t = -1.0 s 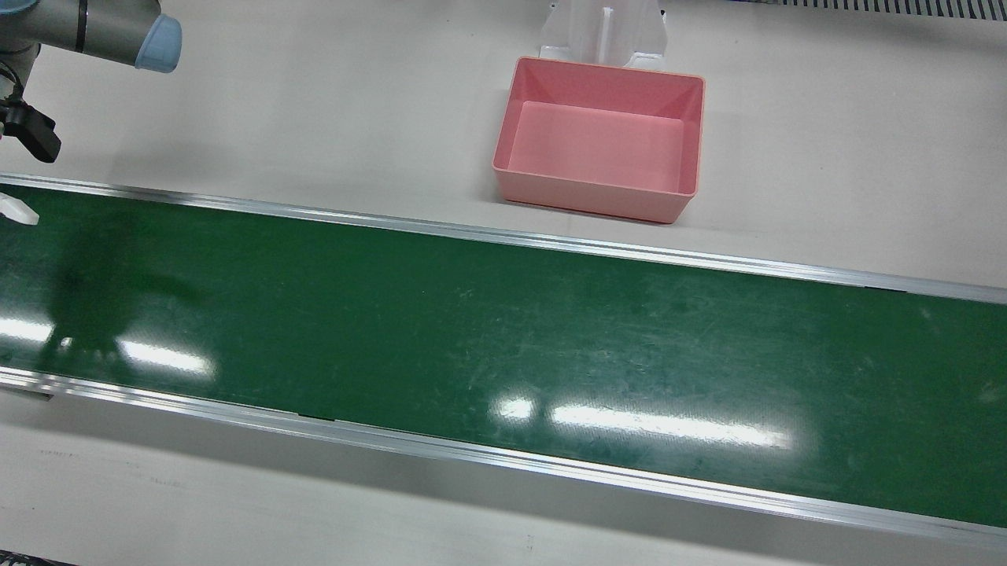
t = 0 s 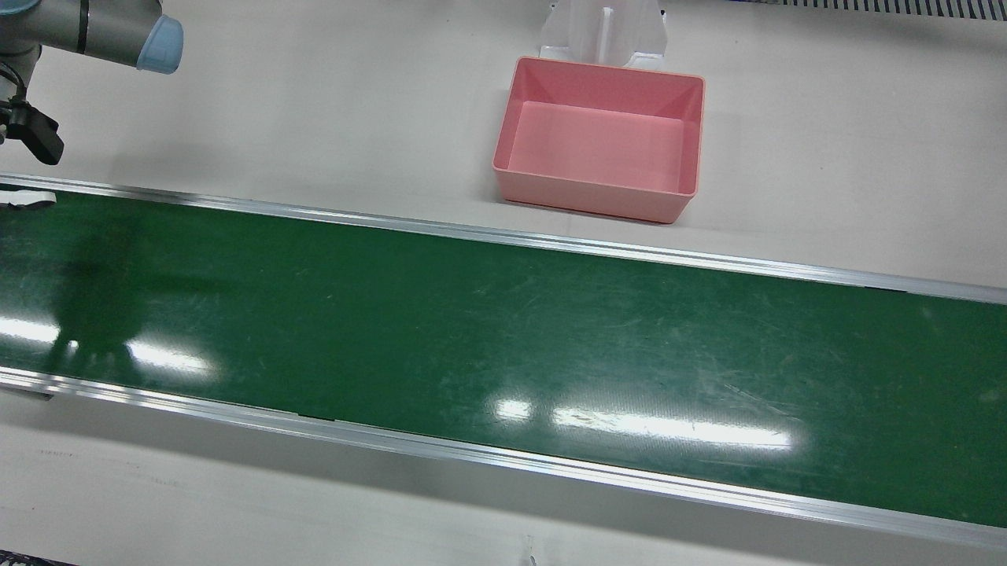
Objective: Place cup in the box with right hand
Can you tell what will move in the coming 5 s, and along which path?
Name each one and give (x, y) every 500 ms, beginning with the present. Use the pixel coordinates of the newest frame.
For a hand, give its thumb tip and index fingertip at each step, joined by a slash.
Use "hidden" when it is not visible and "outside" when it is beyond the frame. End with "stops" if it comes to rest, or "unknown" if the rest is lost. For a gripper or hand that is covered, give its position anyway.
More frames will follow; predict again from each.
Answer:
blue plastic cup: hidden hidden hidden (864, 408) (754, 392) (646, 375) (538, 359) (440, 346) (347, 333) (253, 321) (167, 309)
white robot hand: (53, 198)/(0, 299) (59, 217)/(0, 316) (64, 237)/(0, 334) (69, 248)/(1, 346) (74, 243)/(2, 348) (78, 241)/(7, 352) (82, 242)/(14, 356) (91, 247)/(25, 359) (102, 255)/(38, 362) (113, 262)/(51, 365) (119, 259)/(60, 364)

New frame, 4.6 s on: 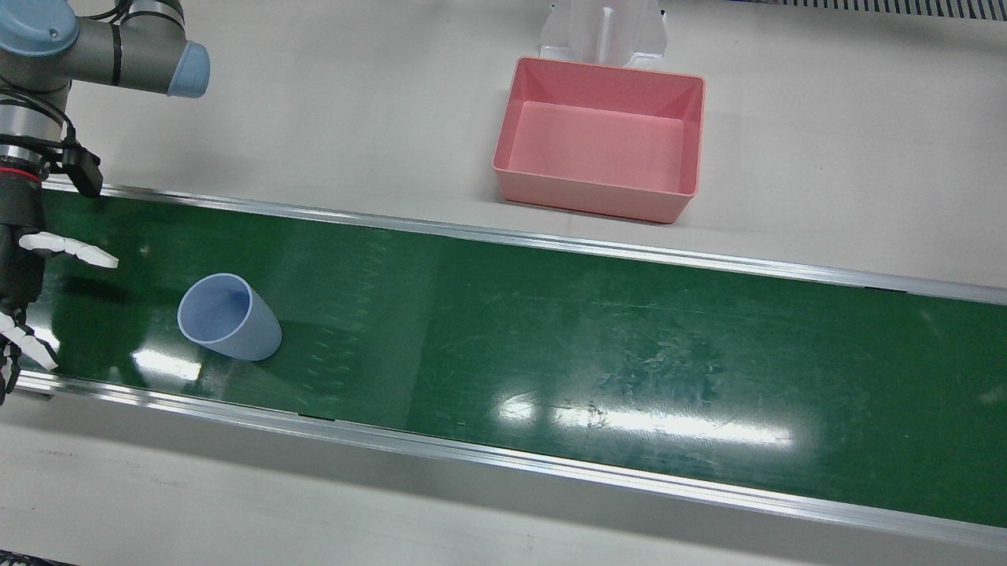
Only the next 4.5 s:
blue plastic cup: (228, 318) (145, 306) (76, 290) (42, 266) (161, 179) (386, 48) (493, 42) (572, 57) (598, 86) (624, 115)
white robot hand: (116, 264)/(55, 366) (120, 258)/(62, 364) (107, 251)/(68, 352) (55, 245)/(70, 318) (171, 161)/(210, 217) (407, 22)/(448, 68) (541, 6)/(556, 48) (610, 18)/(602, 57) (432, 86)/(437, 123) (254, 153)/(271, 190)

